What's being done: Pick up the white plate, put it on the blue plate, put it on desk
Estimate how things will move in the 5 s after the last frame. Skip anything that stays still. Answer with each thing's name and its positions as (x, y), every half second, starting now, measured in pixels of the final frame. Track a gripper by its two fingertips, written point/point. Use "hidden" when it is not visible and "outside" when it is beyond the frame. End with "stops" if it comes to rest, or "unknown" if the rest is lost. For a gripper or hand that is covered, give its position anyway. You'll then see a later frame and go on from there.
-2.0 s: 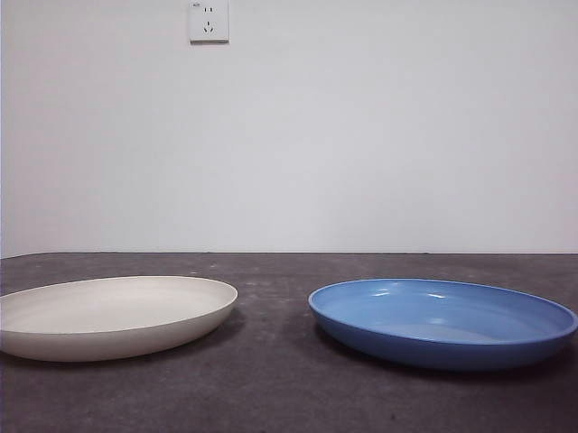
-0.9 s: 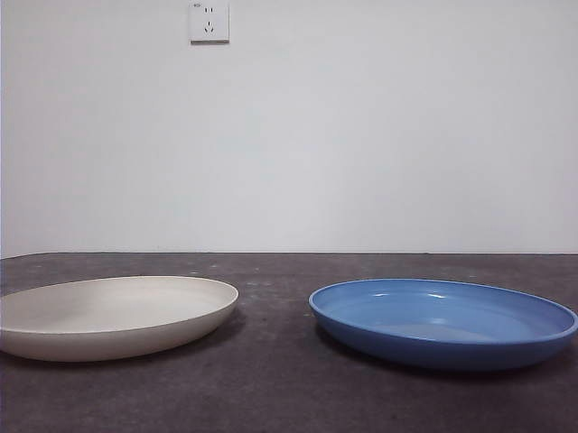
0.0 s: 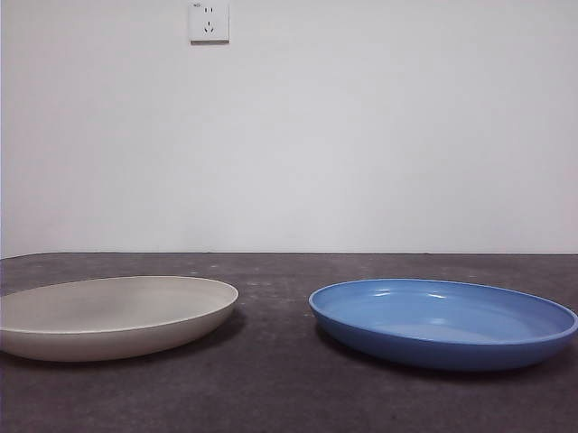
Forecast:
left gripper: outside outside outside (33, 65)/(0, 117) (80, 97)/(0, 137) (62, 224)/(0, 266) (71, 252)/(0, 294) (79, 265)/(0, 308) (65, 282)/(0, 318) (24, 327)/(0, 342) (28, 322)/(3, 339)

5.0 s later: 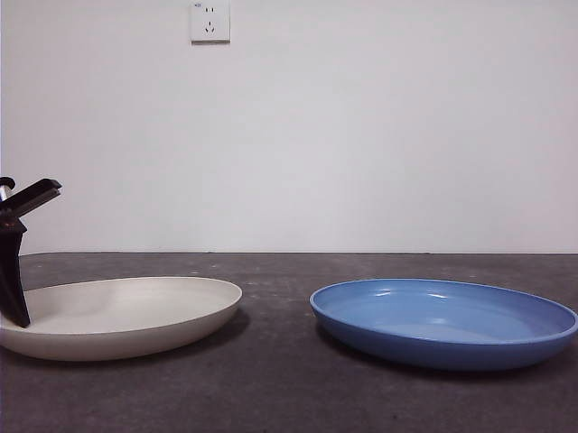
white plate: (116, 318) (148, 235) (228, 185) (332, 182) (403, 225) (432, 270) (442, 288) (445, 294) (448, 296) (428, 298) (424, 305)
blue plate: (443, 324) (443, 324) (443, 324) (443, 324) (443, 324) (443, 324) (443, 324) (443, 324) (443, 324) (435, 315) (428, 326)
left gripper: (27, 326)/(2, 343) (58, 223)/(33, 235) (132, 166)/(109, 179) (225, 167)/(217, 187) (288, 206)/(285, 230) (314, 248)/(307, 269) (325, 269)/(315, 285) (329, 276)/(318, 290) (333, 276)/(321, 290) (349, 278)/(305, 297) (374, 245)/(299, 283)

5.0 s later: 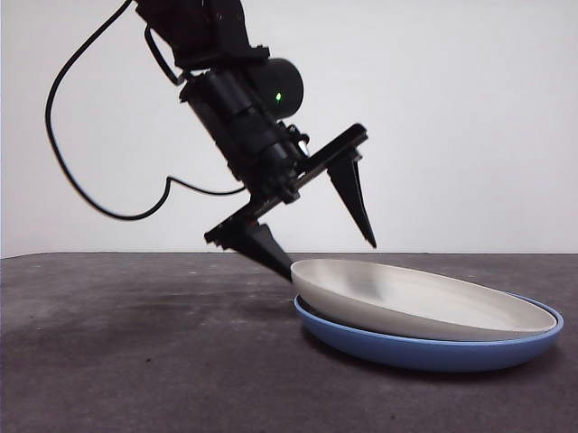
left gripper: (375, 247)/(299, 285) (364, 206)/(294, 242) (347, 159)/(261, 196) (307, 0)/(223, 58) outside outside outside outside outside outside outside
right gripper: outside outside outside outside outside outside outside (488, 132)/(575, 174) (468, 234)/(570, 277) (472, 285)/(567, 321) (481, 305)/(545, 332)

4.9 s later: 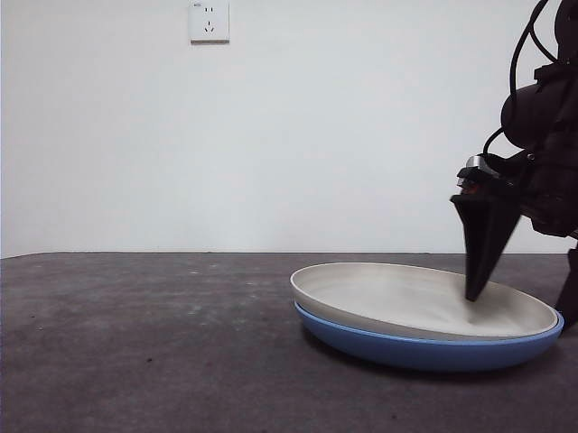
white plate: (424, 307) (420, 307) (425, 301) (424, 284) (376, 227) (296, 254) (285, 284) (277, 307) stops
blue plate: (428, 326) (425, 326) (430, 320) (429, 302) (380, 244) (300, 271) (290, 302) (282, 327) stops
right gripper: (471, 300)/(553, 335) (507, 315)/(527, 325) (518, 310)/(534, 318) (522, 293)/(536, 299) (471, 238)/(484, 242) (397, 260)/(411, 265) (390, 293)/(404, 295) (380, 313)/(405, 321) (377, 268)/(450, 296) (432, 83)/(525, 117) outside

